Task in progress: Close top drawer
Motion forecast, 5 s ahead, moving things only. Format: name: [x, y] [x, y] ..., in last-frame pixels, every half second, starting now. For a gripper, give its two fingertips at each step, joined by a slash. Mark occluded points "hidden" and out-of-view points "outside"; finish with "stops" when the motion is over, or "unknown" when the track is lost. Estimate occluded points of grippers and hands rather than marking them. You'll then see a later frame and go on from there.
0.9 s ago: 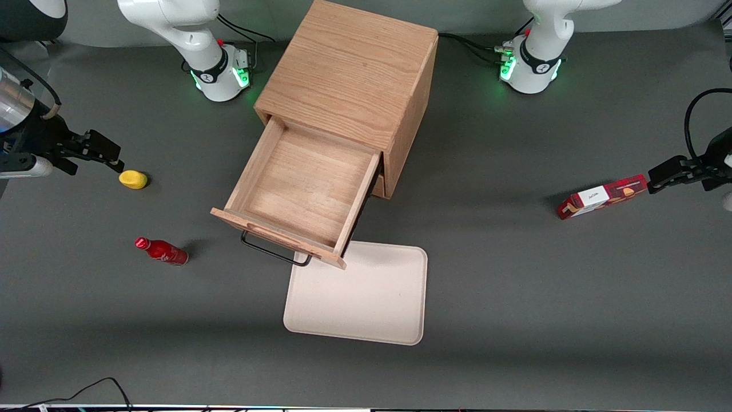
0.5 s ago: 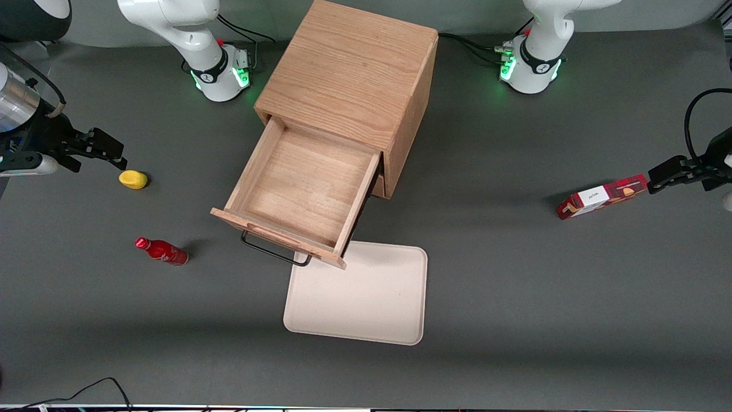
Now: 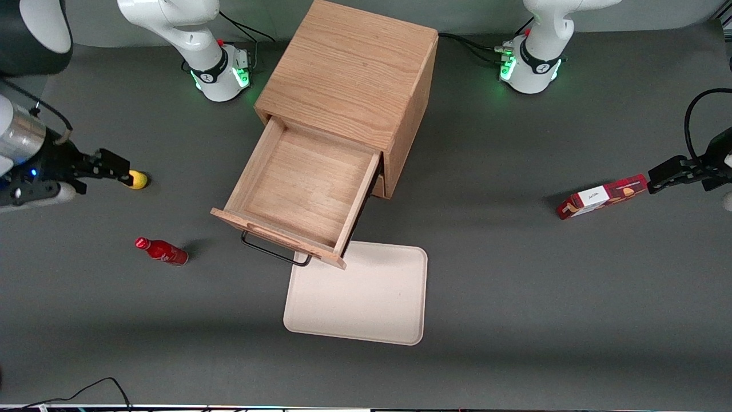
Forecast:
wooden top drawer: [303, 189] [303, 189] [303, 189] [303, 189] [303, 189] [303, 189] [303, 188] [304, 187] [305, 185] [307, 181] [311, 173]
gripper: [88, 191]/[131, 183] [125, 252]/[165, 234] [185, 275]/[215, 247] [213, 275]/[237, 244] [225, 275]/[247, 245] [236, 271]/[257, 240] [248, 269]/[268, 239] [250, 273]/[270, 243] [253, 277]/[273, 247] [261, 276]/[281, 245] [271, 270]/[290, 238]

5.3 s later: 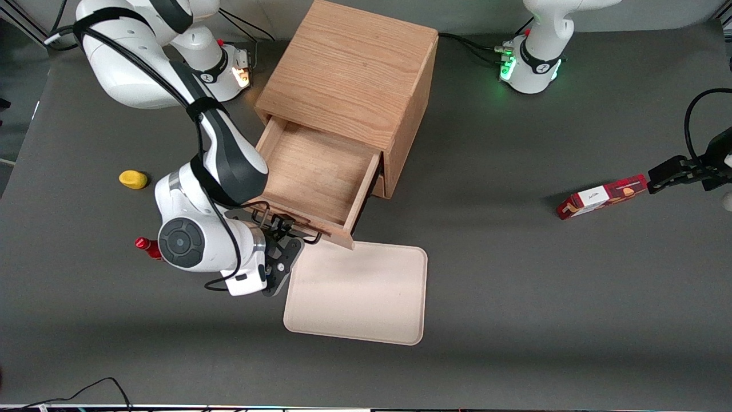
wooden top drawer: [312, 169] [318, 159] [324, 146] [331, 133] [338, 117] [345, 101] stops
gripper: [274, 263]/[293, 231] [275, 250]/[293, 218] [278, 236]/[296, 204] [286, 221]/[303, 189] [294, 209]/[311, 177] [310, 192]/[326, 160] [311, 187]/[327, 156] [311, 187]/[327, 156] [303, 180]/[320, 148] [260, 192]/[285, 160] [159, 201]/[197, 179]

